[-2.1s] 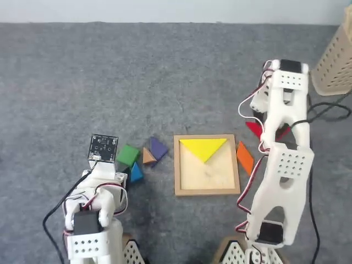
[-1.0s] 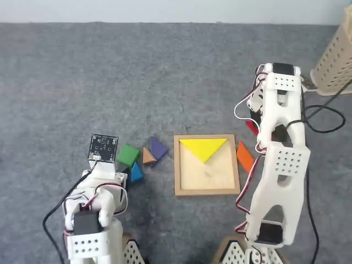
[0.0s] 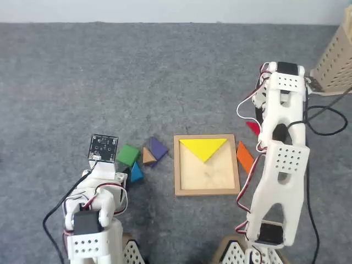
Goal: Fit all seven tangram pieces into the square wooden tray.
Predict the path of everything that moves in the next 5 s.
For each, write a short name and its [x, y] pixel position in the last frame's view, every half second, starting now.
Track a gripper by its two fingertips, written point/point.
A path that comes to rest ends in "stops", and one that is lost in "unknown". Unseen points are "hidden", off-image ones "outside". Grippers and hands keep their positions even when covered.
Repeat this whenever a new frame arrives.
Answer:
red large triangle: [268, 132] [268, 129] [269, 126] [268, 125] [268, 125] [270, 124] [276, 120] [274, 118] [274, 117] [274, 114] [273, 112]
right gripper: [263, 123]/[279, 136] [264, 120]/[281, 130] [264, 118]/[282, 126] [260, 118]/[281, 128] [257, 119]/[281, 130] [257, 121]/[281, 131] [262, 125]/[284, 129] [267, 129]/[291, 129] [265, 127]/[288, 125] [262, 125]/[285, 120] [265, 129]/[287, 124]

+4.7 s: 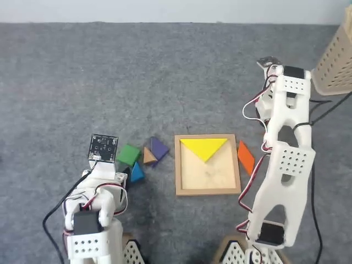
red large triangle: [274, 114] [273, 111] [274, 114] [276, 119] [276, 134] [276, 148] [278, 158] [281, 155] [282, 151] [285, 147] [289, 144]
right gripper: [263, 123]/[286, 118] [266, 133]/[288, 128] [268, 127]/[286, 120] [269, 124]/[284, 117] [268, 136]/[287, 132] [266, 148]/[290, 148] [265, 157]/[292, 157] [270, 156]/[295, 155] [272, 158]/[296, 152] [277, 154]/[298, 147] [282, 149]/[300, 141]

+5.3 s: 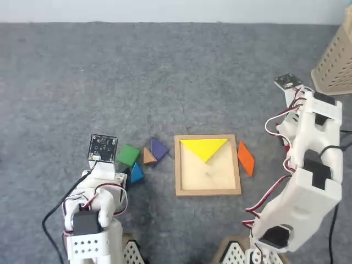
red large triangle: [292, 142] [293, 140] [293, 137] [290, 133] [234, 147] [197, 159] [190, 162] [190, 164] stops
right gripper: [284, 146]/[301, 137] [283, 147]/[301, 137] [282, 143]/[302, 135] [279, 137]/[300, 130] [223, 150]/[242, 143] [186, 162]/[205, 154] [180, 164]/[200, 157] [179, 165]/[200, 159] [181, 162]/[200, 156] [182, 162]/[200, 153] [182, 165]/[197, 155]

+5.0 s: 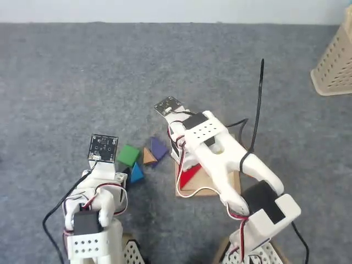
left gripper: [124, 173]/[128, 172] [124, 173]/[128, 172] [124, 173]/[128, 172] [124, 173]/[128, 172] [124, 173]/[128, 172] [124, 173]/[128, 172] [119, 174]/[123, 173] [98, 175]/[104, 176] [103, 154]/[114, 158] [134, 147]/[149, 152] [135, 152]/[151, 157]
right gripper: [182, 165]/[197, 155] [183, 163]/[198, 154] [187, 163]/[202, 154] [193, 167]/[208, 158] [241, 162]/[256, 155] [249, 172]/[263, 167] [256, 180]/[269, 177] [256, 180]/[269, 177] [256, 181]/[269, 178] [255, 184]/[268, 181] [254, 187]/[268, 184]

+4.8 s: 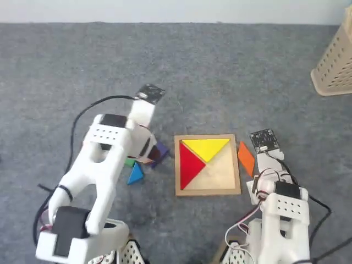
orange parallelogram: [245, 158] [245, 158] [245, 158] [245, 158] [246, 157] [250, 152] [239, 157] [218, 167] [212, 168] [224, 159] [226, 158]
left gripper: [141, 151]/[157, 156] [127, 153]/[141, 157] [128, 153]/[141, 156] [122, 150]/[136, 153] [118, 147]/[131, 150] stops
right gripper: [255, 187]/[268, 184] [254, 188]/[267, 184] [255, 186]/[268, 183] [248, 174]/[261, 168] [242, 162]/[257, 154] [245, 155]/[259, 150] [235, 160]/[245, 154] [217, 173]/[221, 162] [210, 173]/[216, 163] [218, 160]/[232, 157] [221, 158]/[234, 156]

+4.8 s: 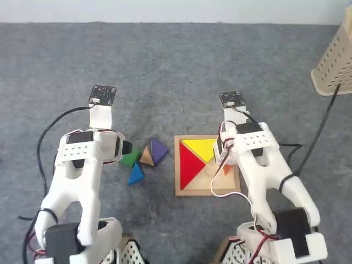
brown small triangle: [147, 157] [147, 157] [147, 157] [147, 157] [147, 157] [147, 157] [147, 157] [140, 160] [138, 163] hidden hidden
green square: [129, 156] [129, 156] [129, 156] [129, 156] [129, 156] [129, 156] [129, 156] [125, 155] [122, 155] hidden hidden
left gripper: [118, 147]/[131, 149] [118, 148]/[131, 149] [118, 148]/[131, 150] [120, 149]/[134, 151] [130, 152]/[146, 156] [140, 152]/[157, 157] [142, 151]/[158, 155] [132, 152]/[145, 155] [129, 154]/[141, 158] [135, 163]/[152, 170] [137, 164]/[153, 169]
right gripper: [219, 158]/[233, 156] [222, 157]/[236, 155] [225, 156]/[238, 154] [231, 158]/[244, 156] [253, 171]/[265, 170] [264, 181]/[276, 179] [266, 184]/[277, 182] stops

